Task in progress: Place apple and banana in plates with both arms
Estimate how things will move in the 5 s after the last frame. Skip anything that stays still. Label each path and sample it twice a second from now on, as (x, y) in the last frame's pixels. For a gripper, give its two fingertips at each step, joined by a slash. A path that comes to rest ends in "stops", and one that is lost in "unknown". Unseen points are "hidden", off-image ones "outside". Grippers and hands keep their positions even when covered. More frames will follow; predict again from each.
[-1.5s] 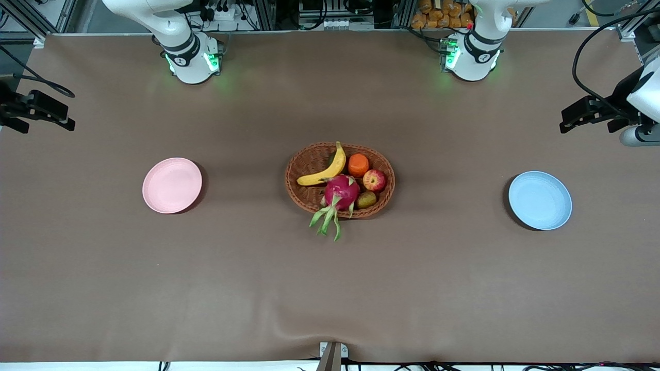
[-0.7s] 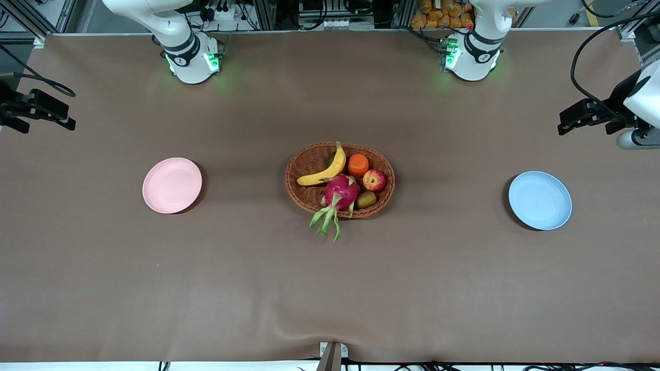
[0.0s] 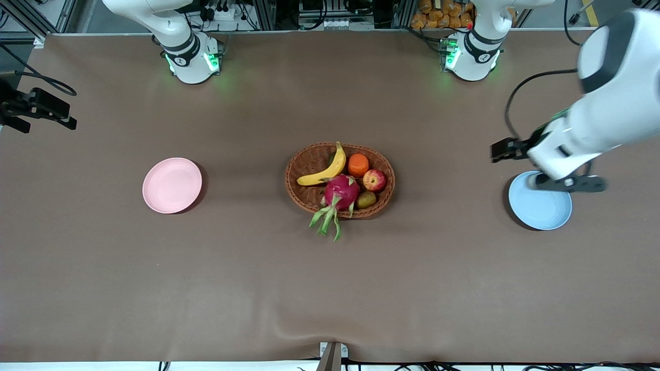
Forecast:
red apple: (374, 180) (374, 180) (374, 180) (374, 180) (374, 180) (374, 180) (374, 180) (374, 180) (375, 175) (402, 173) (461, 192)
robot's left gripper: (496, 159)/(534, 161) (434, 175)/(469, 174) (398, 183)/(430, 178) (376, 188)/(405, 182) (365, 190)/(392, 184) (358, 187)/(385, 182) (360, 185)/(386, 180) (360, 183)/(385, 178) (364, 179)/(385, 175) (391, 178)/(415, 173) (455, 195)/(480, 194)
robot's right gripper: (33, 129)/(75, 126) (37, 130)/(80, 125) (31, 128)/(76, 122) (36, 126)/(80, 120) (83, 140)/(122, 131) (139, 156)/(176, 149) (154, 158)/(191, 152) (161, 159)/(198, 153) (160, 160)/(198, 154) (175, 157)/(213, 152) (249, 139)/(285, 139)

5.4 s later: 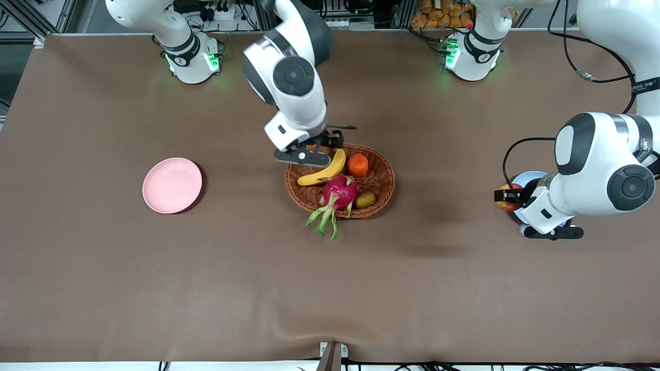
red apple: (508, 198) (529, 197) (542, 193) stops
yellow banana: (327, 169) (327, 169) (327, 169) (327, 169) (327, 169) (325, 170) (318, 164) (288, 158) (243, 164) (204, 174) (175, 182)
robot's left gripper: (499, 198)/(524, 198) (520, 197)/(543, 199) (536, 191)/(557, 193) (535, 194)/(556, 196) (538, 193)/(558, 196) (534, 194)/(558, 198) (535, 198)/(564, 204) (549, 201)/(582, 210) (561, 208)/(598, 218) (551, 174)/(594, 178) (565, 133)/(611, 129)
robot's right gripper: (299, 145)/(331, 149) (316, 153)/(345, 160) (327, 155)/(353, 160) (325, 157)/(350, 162) (327, 159)/(346, 163) (331, 161)/(343, 163) (325, 152)/(337, 155) (300, 145)/(312, 149) (252, 152)/(265, 155) (210, 164)/(225, 167) (175, 175)/(190, 176)

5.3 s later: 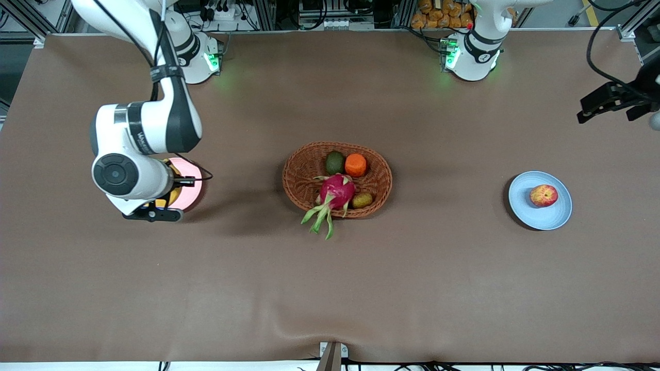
yellow banana: (165, 184) (166, 175) (170, 172) (173, 172) (175, 176) (175, 180) (175, 184) stops
robot's left gripper: (580, 120)/(625, 117) (582, 121)/(626, 119) (582, 124)/(627, 122) (580, 125)/(624, 123) (577, 126)/(621, 124) (569, 126)/(612, 125) stops
robot's right gripper: (169, 181)/(184, 182) (168, 166)/(181, 166) (173, 163)/(185, 164) (175, 162)/(188, 163) (176, 166)/(188, 167) (167, 169)/(188, 171) (142, 167)/(175, 169) (107, 157)/(145, 160) (47, 145)/(88, 145) (10, 136)/(52, 134) (32, 129)/(73, 124)

